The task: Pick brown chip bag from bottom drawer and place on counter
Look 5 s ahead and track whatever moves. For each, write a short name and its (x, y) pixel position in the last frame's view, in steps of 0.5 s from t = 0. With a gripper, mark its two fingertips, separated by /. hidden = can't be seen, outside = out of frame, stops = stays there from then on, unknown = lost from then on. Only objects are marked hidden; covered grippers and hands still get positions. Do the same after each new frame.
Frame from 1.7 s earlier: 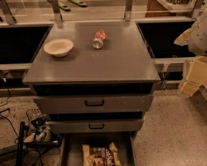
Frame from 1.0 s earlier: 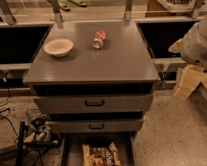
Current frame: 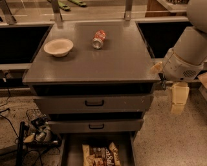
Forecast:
robot gripper: (176, 113)/(151, 71) (175, 120)/(149, 79) (173, 126)/(147, 86) (171, 133)/(144, 94) (163, 137)/(141, 99) (156, 139)/(139, 103) (152, 142)/(137, 107) (147, 148)/(134, 114) (142, 153)/(131, 119) (140, 154)/(130, 122) (138, 156)/(130, 124)

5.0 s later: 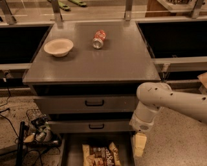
robot gripper: (138, 156)/(130, 124) (136, 157)/(131, 124) (135, 158)/(132, 125) (128, 162)/(127, 129) (125, 163)/(124, 131) (122, 164)/(121, 133) (120, 165)/(118, 135) (116, 164)/(115, 135) (117, 164)/(117, 136) (122, 165)/(119, 136) (126, 165)/(121, 137)

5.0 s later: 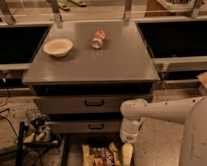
robot gripper: (126, 165)/(121, 137) (126, 165)/(120, 138) (128, 165)/(117, 139) (130, 165)/(115, 140) (131, 165)/(117, 139) (131, 165)/(118, 140) (129, 165)/(120, 141) (126, 165)/(123, 141) (125, 165)/(123, 141) (123, 165)/(122, 141) (122, 165)/(121, 140)

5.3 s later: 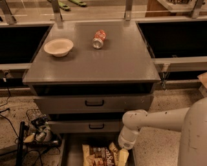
robot gripper: (121, 165)/(119, 142) (120, 165)/(118, 144) (118, 165)/(118, 145) (115, 165)/(114, 144) (112, 165)/(109, 147) (111, 165)/(109, 147) (111, 165)/(109, 147) (110, 165)/(109, 148) (109, 165)/(109, 149) (108, 165)/(109, 150) (105, 165)/(107, 149)

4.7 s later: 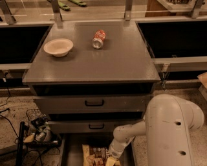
robot gripper: (108, 165)/(109, 150) (104, 165)/(107, 149) (102, 165)/(105, 148) (101, 165)/(105, 148) (100, 165)/(104, 148) (99, 165)/(104, 148) (99, 165)/(104, 149) (100, 165)/(104, 151) (100, 165)/(104, 152) (100, 165)/(103, 153) (100, 165)/(103, 154)

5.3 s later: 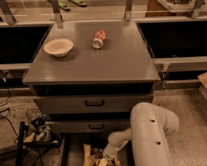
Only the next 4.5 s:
brown chip bag: (102, 159) (98, 163) (97, 163) (98, 163) (97, 162) (98, 157) (98, 155) (100, 157) (103, 158) (105, 150)
robot gripper: (100, 165)/(103, 154) (101, 165)/(103, 159) (102, 165)/(103, 162) (102, 165)/(103, 163) (102, 165)/(103, 162) (103, 158)/(104, 155) (103, 155)/(104, 153) (106, 159)/(107, 156) (109, 161)/(110, 159) (111, 152)/(112, 150)

